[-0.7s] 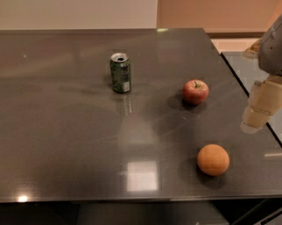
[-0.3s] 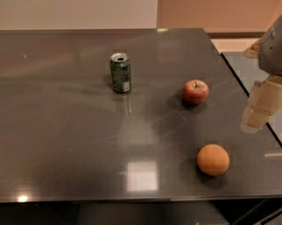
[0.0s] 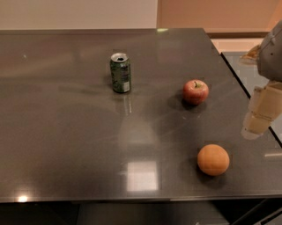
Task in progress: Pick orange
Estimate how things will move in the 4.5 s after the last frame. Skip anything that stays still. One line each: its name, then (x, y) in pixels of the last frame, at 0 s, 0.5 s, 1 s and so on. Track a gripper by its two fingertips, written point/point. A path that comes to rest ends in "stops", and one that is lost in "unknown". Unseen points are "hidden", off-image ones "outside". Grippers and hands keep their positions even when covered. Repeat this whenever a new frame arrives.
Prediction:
orange: (213, 160) (213, 160) (213, 160) (213, 160) (213, 160) (213, 160) (213, 159) (214, 153) (217, 134) (218, 122)
robot gripper: (240, 60)/(248, 137) (228, 77)/(246, 157) (213, 95)/(237, 179) (200, 111)/(227, 197) (196, 122)/(221, 204) (198, 127)/(220, 200) (199, 137)/(213, 186) (200, 138)/(208, 170) (202, 122)/(208, 151) (204, 110)/(209, 139)

